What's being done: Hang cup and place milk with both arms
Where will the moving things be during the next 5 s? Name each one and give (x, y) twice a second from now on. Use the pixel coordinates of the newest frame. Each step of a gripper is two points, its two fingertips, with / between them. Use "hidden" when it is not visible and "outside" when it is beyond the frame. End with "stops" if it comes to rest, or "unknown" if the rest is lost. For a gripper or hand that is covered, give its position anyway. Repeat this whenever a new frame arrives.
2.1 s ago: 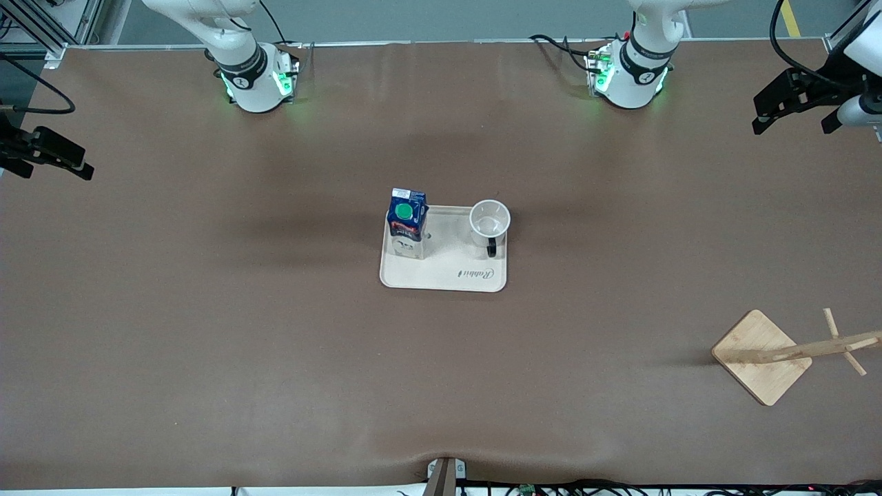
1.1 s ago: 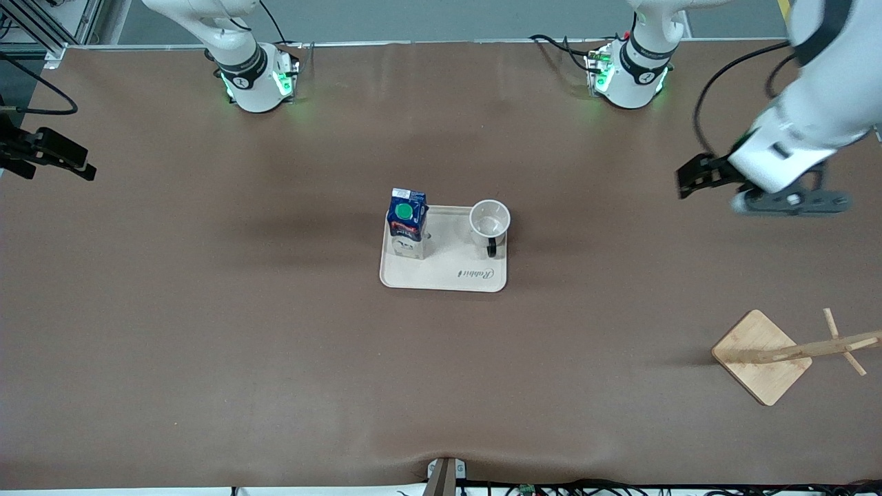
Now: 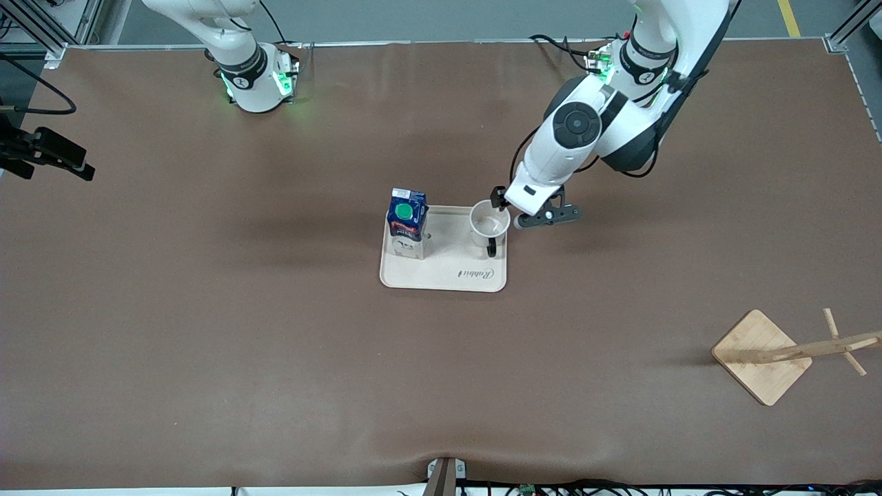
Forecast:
white smiley cup: (489, 226) (489, 226) (485, 230) (503, 247) (621, 271) (718, 288) (786, 303) (815, 313) (820, 318) (829, 336) (843, 371)
robot's left gripper: (501, 205)/(533, 200) (499, 214)/(521, 210) (502, 219)/(504, 219) (523, 234)/(525, 233) (642, 257)/(645, 256) (745, 275)/(748, 274) (828, 287)/(831, 286) (847, 300)/(849, 299) (857, 303)/(860, 302) (845, 307)/(848, 306) (824, 312)/(846, 305)
robot's right gripper: (34, 174)/(90, 175) (35, 175)/(91, 176) (35, 175)/(91, 176) (38, 176)/(94, 177) (41, 177)/(97, 178) (46, 182)/(101, 182) (68, 198)/(121, 199) (71, 209)/(122, 210) (114, 205)/(160, 204) (148, 207)/(193, 200) (199, 204)/(241, 199)

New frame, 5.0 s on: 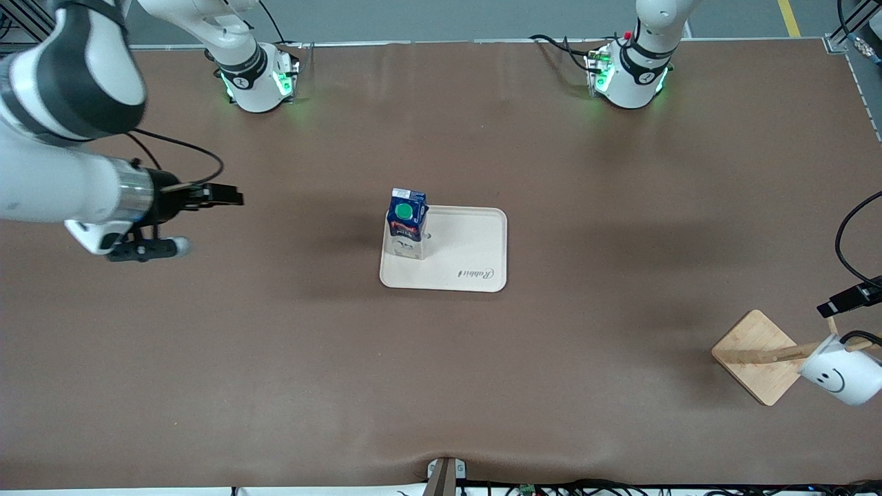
white smiley cup: (843, 371) (825, 353) (825, 348) (824, 342) (824, 342) (824, 344) stops
blue and white milk carton: (407, 225) (407, 225) (407, 225) (407, 225) (407, 225) (407, 225) (407, 225) (407, 225) (408, 226) (401, 231) (338, 233)
robot's left gripper: (824, 312)/(846, 305) (793, 295)/(839, 285) (777, 252)/(831, 244) (763, 230)/(820, 225) (761, 205)/(825, 199) (777, 186)/(840, 181) (780, 172)/(842, 168) (774, 169)/(837, 165) (765, 168)/(827, 166) (754, 169)/(815, 165) (755, 169)/(816, 165)
robot's right gripper: (199, 204)/(241, 199) (280, 198)/(323, 197) (354, 188)/(396, 190) (367, 192)/(408, 198) (366, 195)/(406, 205) (383, 199)/(421, 209) (384, 199)/(423, 208) (387, 201)/(425, 209) (392, 206)/(420, 213) (391, 207)/(417, 218) (332, 213)/(359, 222)

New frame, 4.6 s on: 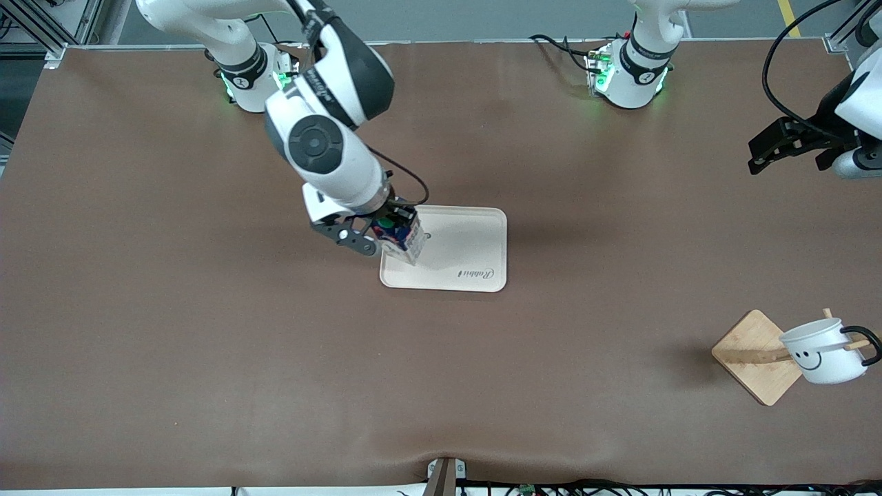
blue and white milk carton: (398, 233) (314, 233) (234, 234) (207, 231) (196, 228) (192, 227) (194, 224) stops
robot's left gripper: (754, 169)/(815, 165) (756, 169)/(817, 165) (757, 169)/(819, 165) (760, 169)/(821, 165) (758, 170)/(820, 165) (758, 168)/(819, 164) (758, 168)/(819, 163) (761, 165)/(823, 161) stops
robot's right gripper: (379, 210)/(404, 221) (303, 213)/(330, 222) (193, 225)/(221, 227) (169, 225)/(195, 225) (151, 215)/(176, 217) (158, 214)/(182, 216) (155, 213)/(185, 215) (151, 211)/(188, 215) (151, 212)/(188, 215) (151, 212)/(188, 215) (142, 214)/(181, 216)

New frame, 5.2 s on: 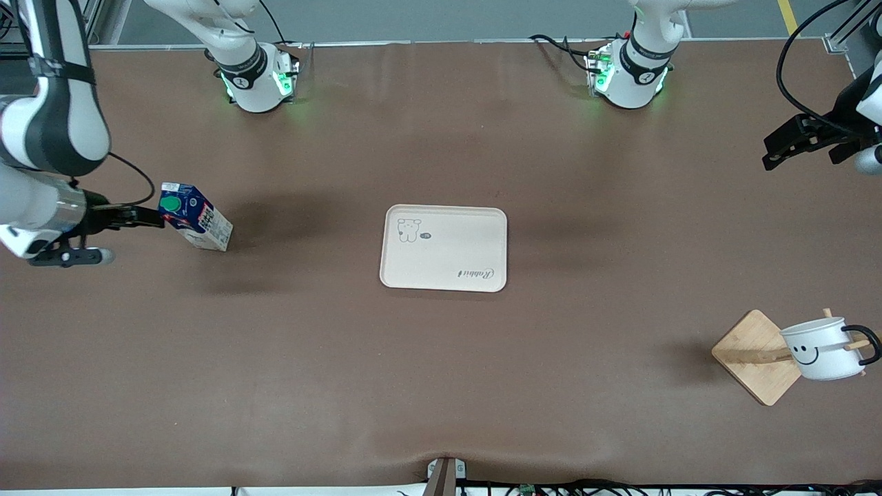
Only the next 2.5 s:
robot's left gripper: (768, 165)/(829, 159) (765, 161)/(826, 155) (758, 157)/(819, 153) (755, 146)/(816, 142) stops
robot's right gripper: (121, 224)/(162, 223) (54, 257)/(108, 250) (20, 238)/(82, 227) (47, 178)/(107, 165) (71, 151)/(125, 155) (59, 153)/(114, 156)

